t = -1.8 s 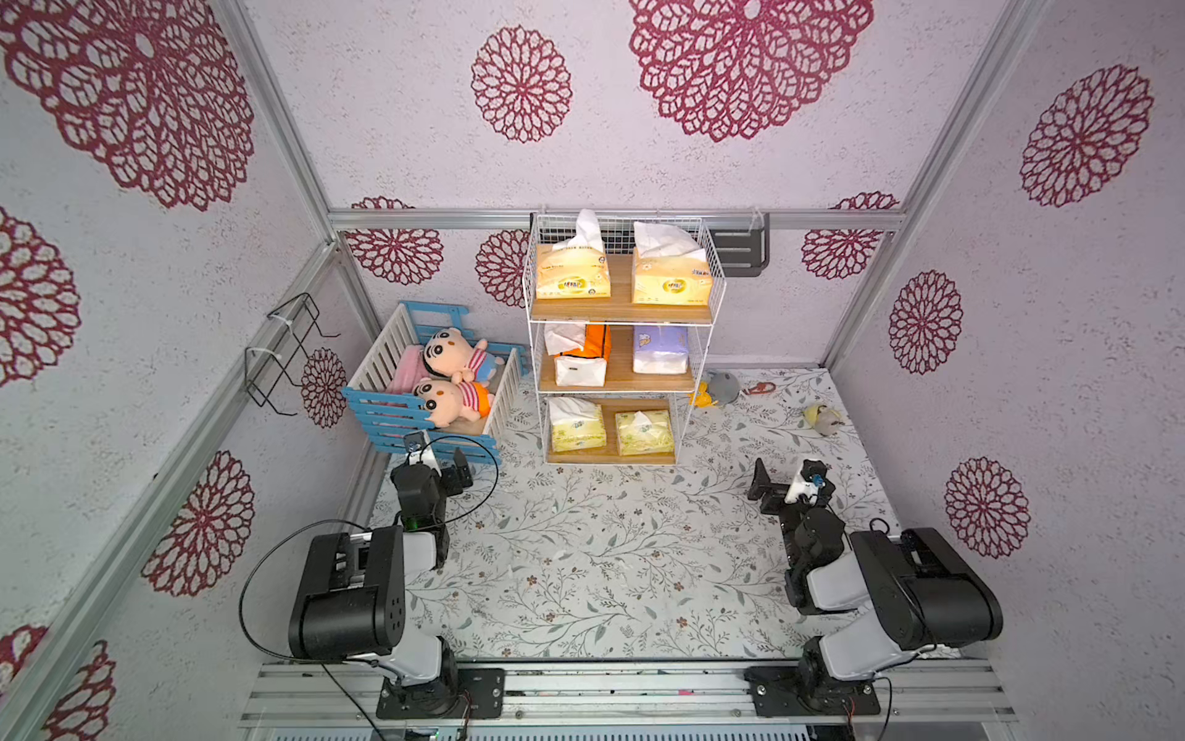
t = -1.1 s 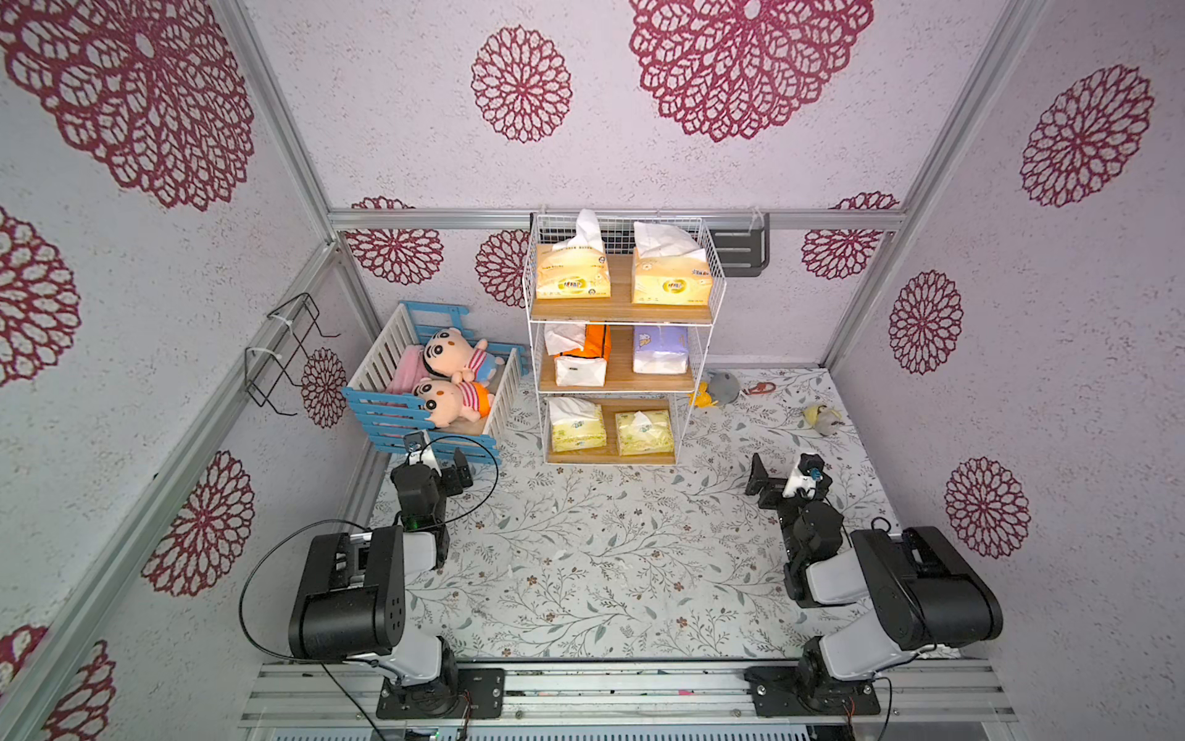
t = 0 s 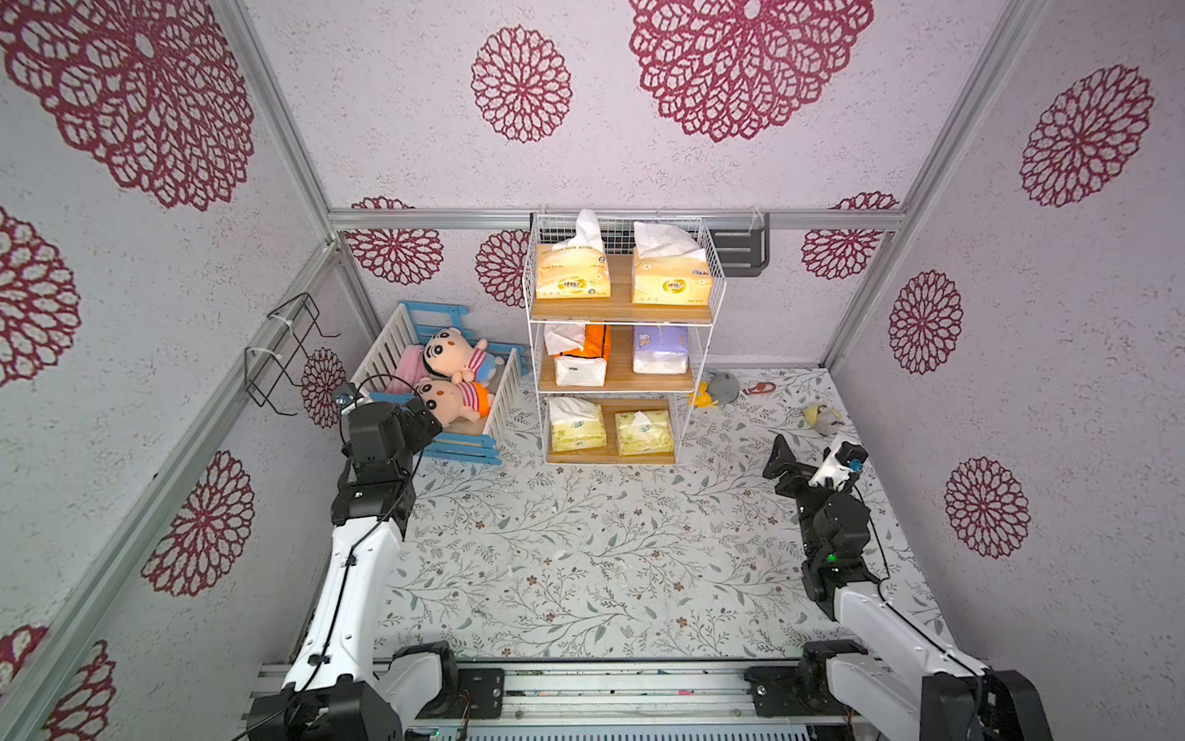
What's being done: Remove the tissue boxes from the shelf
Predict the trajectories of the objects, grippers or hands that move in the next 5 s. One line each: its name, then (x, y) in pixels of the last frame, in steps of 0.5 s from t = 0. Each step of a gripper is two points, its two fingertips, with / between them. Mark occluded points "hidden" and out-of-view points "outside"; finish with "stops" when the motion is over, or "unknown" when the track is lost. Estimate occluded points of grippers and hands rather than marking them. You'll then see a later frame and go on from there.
robot's left gripper: (373, 434)/(418, 404) (417, 426)/(464, 398) (437, 344)/(488, 330) (468, 344)/(515, 339) (473, 362)/(520, 359) (475, 369)/(522, 368) (477, 369)/(523, 366) (485, 373)/(528, 366) (492, 377)/(534, 369) stops
robot's right gripper: (778, 437)/(825, 449) (755, 426)/(796, 436) (701, 389)/(733, 390) (648, 303)/(684, 304) (639, 234)/(680, 243) (638, 234)/(683, 246) (627, 268)/(673, 280) (639, 270)/(671, 277) (650, 278)/(651, 278) (673, 278)/(676, 278) (637, 237)/(688, 243)

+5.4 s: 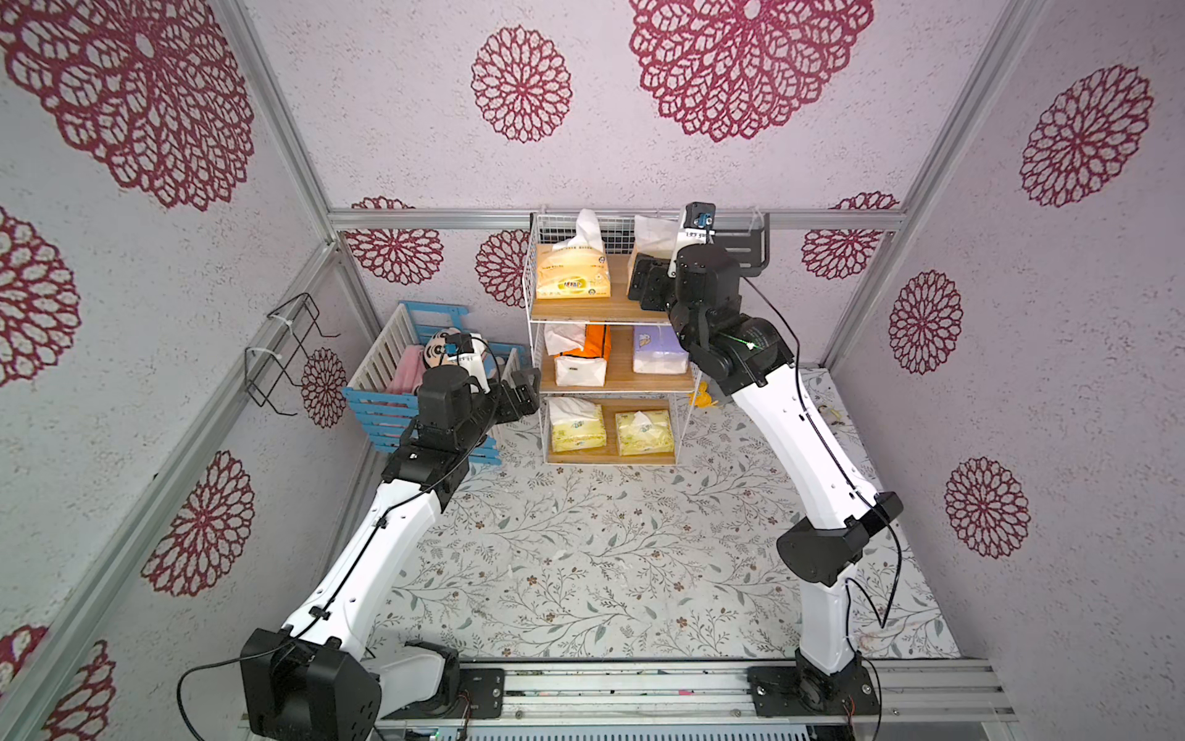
robot's right gripper: (640, 256)/(691, 261) (632, 274)/(685, 276) (648, 275)/(658, 275) (640, 282)/(642, 282) (669, 271)/(721, 262) (589, 298)/(634, 283) (594, 285)/(638, 271) (582, 292)/(622, 277) (587, 284)/(603, 278) (596, 281)/(597, 280) (619, 297)/(620, 296)

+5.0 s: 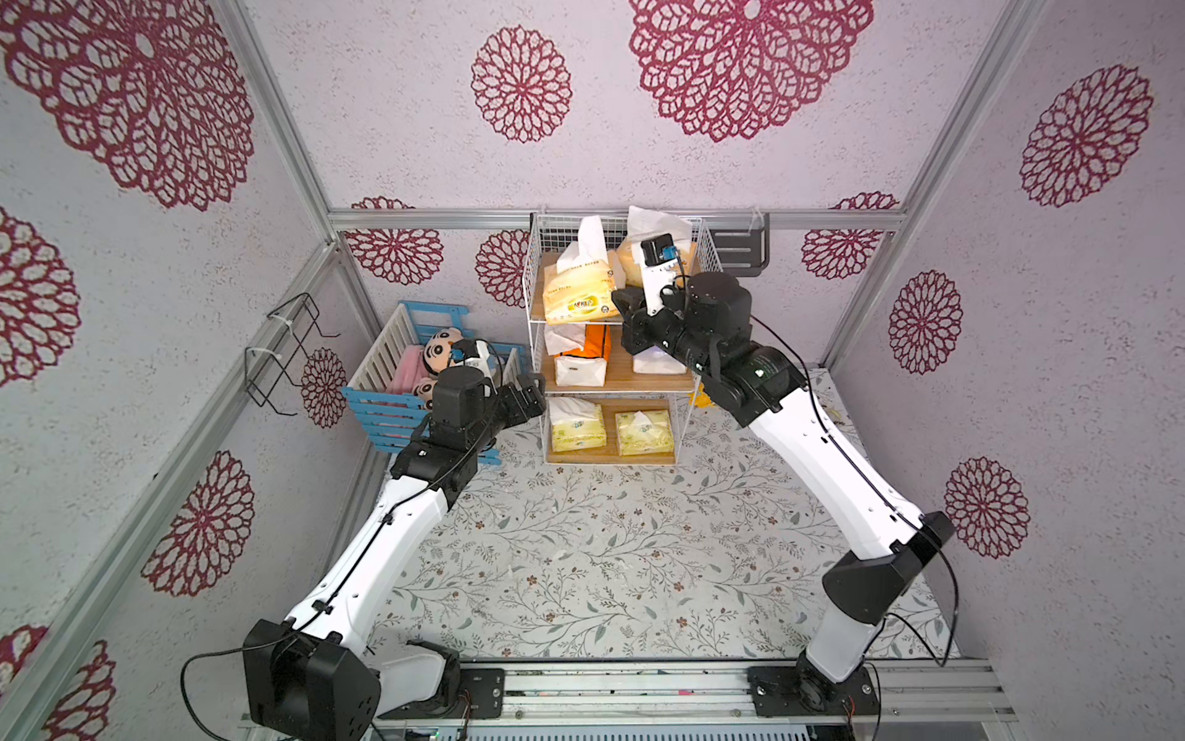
yellow-orange tissue pack: (581, 285) (609, 338) (613, 414) (576, 503) (537, 528) (506, 543) stops
robot's left gripper: (500, 393)/(543, 378) (482, 388)/(530, 373) (412, 400)/(469, 378) (410, 428)/(464, 401) (412, 451)/(464, 425) (413, 454)/(465, 427) (418, 446)/(468, 417) (484, 369)/(528, 346) (510, 353)/(549, 332) (521, 356)/(556, 340) (528, 361)/(561, 348)
robot's right gripper: (616, 293)/(617, 293) (652, 352)/(653, 351) (649, 421)/(650, 421) (602, 504)/(602, 504) (567, 530)/(568, 529) (524, 547)/(542, 540) (523, 517)/(551, 503) (561, 313)/(607, 307) (605, 259)/(654, 258) (646, 249)/(695, 252) (645, 253)/(693, 255)

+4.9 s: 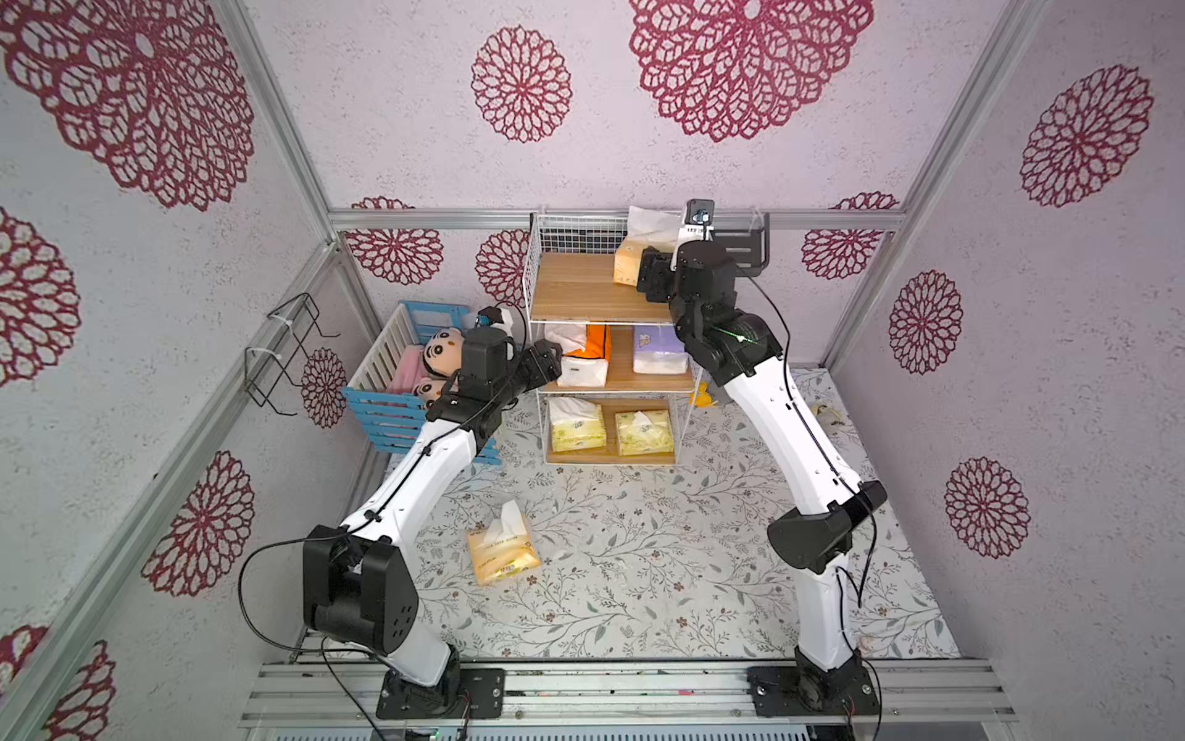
yellow-orange tissue pack: (654, 259) (640, 257) (626, 257) (624, 261) (623, 259) (622, 259) (620, 264) (625, 348) (630, 444) (630, 523) (626, 548)
robot's left gripper: (528, 361)/(560, 348) (531, 361)/(566, 348) (532, 362)/(567, 349) (534, 362)/(570, 349) (536, 365)/(571, 353) (537, 366)/(572, 354) (531, 366)/(572, 353) (476, 360)/(525, 343) (441, 398)/(490, 372) (446, 431)/(492, 402) (453, 456)/(497, 426)
robot's right gripper: (652, 248)/(700, 252) (619, 264)/(664, 262) (593, 261)/(639, 256) (629, 252)/(680, 253) (609, 274)/(658, 274) (616, 277)/(645, 275) (633, 283)/(635, 283) (677, 318)/(679, 317) (665, 467)/(666, 466) (657, 540)/(658, 539) (646, 567)/(663, 554)

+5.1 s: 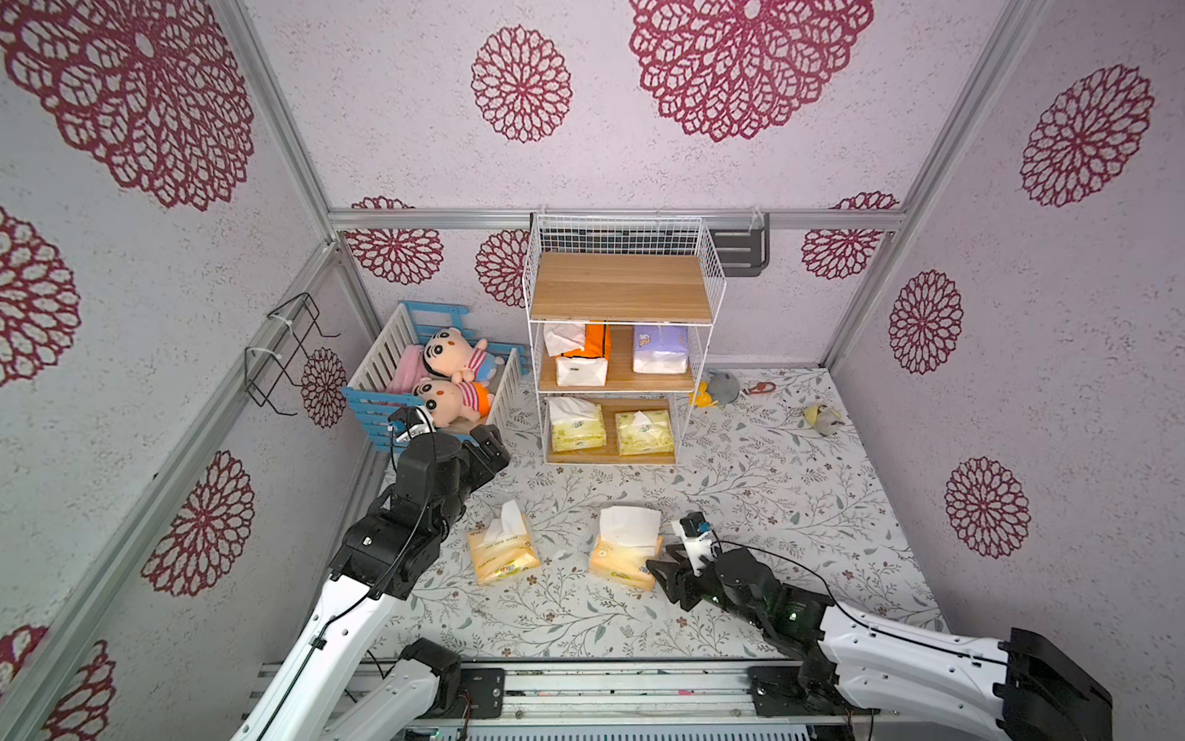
yellow-orange tissue pack: (504, 550) (504, 550) (504, 550) (504, 550) (504, 550) (504, 550) (504, 550) (500, 550) (480, 552) (461, 554) (461, 554)
yellow-orange tissue pack: (626, 552) (626, 552) (624, 551) (619, 546) (617, 543) (617, 543) (617, 543) (581, 545) (543, 548) (524, 550) (524, 550)
robot's left gripper: (452, 460)/(496, 430) (445, 503)/(486, 467) (446, 555)/(484, 514) (452, 574)/(487, 532) (462, 565)/(496, 524) (463, 562)/(493, 521) (409, 494)/(454, 456) (400, 526)/(447, 487) (400, 513)/(447, 474) (403, 506)/(450, 467) (469, 449)/(505, 417)
robot's right gripper: (647, 565)/(666, 551) (661, 544)/(686, 543) (667, 558)/(694, 564) (650, 537)/(680, 543) (655, 513)/(688, 518) (667, 537)/(697, 543) (652, 543)/(679, 548) (610, 543)/(637, 545) (569, 536)/(596, 539) (569, 542)/(599, 545) (618, 469)/(646, 467)

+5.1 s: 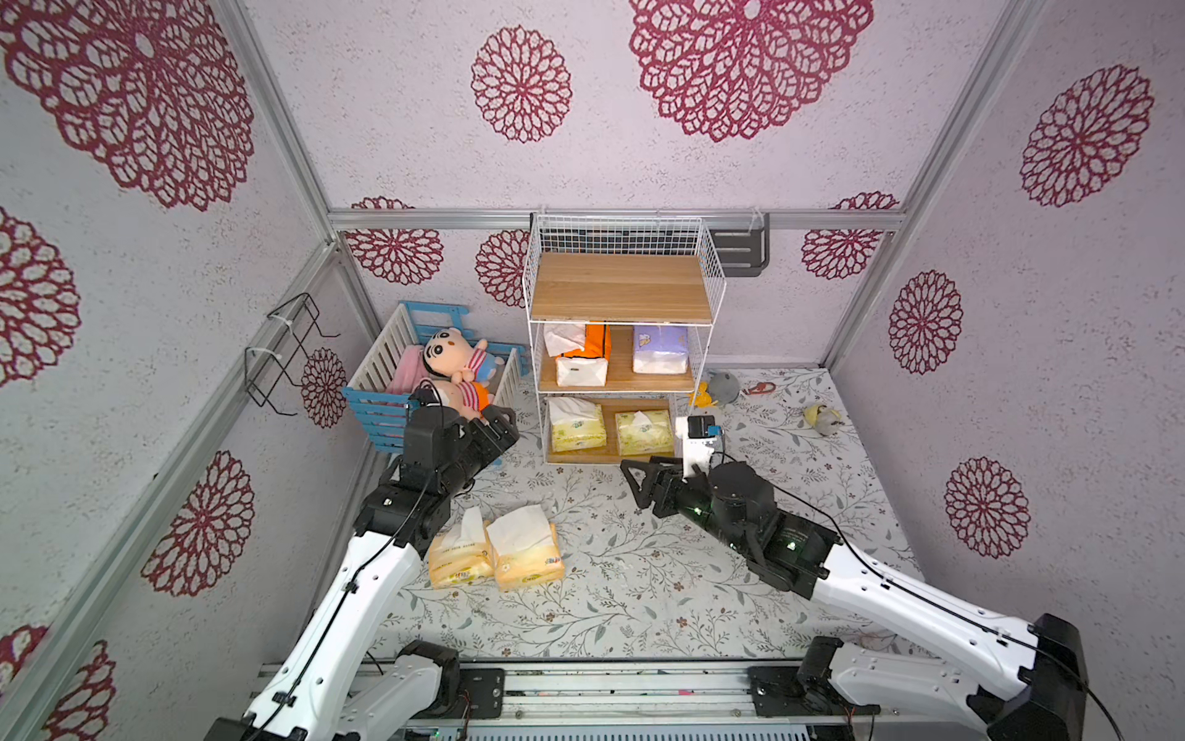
robot's left gripper: (475, 443)/(511, 412) (496, 389)/(533, 364) (508, 384)/(545, 361) (513, 383)/(549, 361) (516, 391)/(551, 369) stops
robot's right gripper: (622, 463)/(651, 460) (621, 411)/(651, 407) (608, 383)/(638, 380) (597, 368)/(626, 365) (595, 367)/(624, 364) (594, 365)/(613, 362) (602, 363)/(602, 363) (612, 370)/(612, 370) (600, 383)/(633, 372) (584, 371)/(620, 359) (579, 370)/(612, 359)

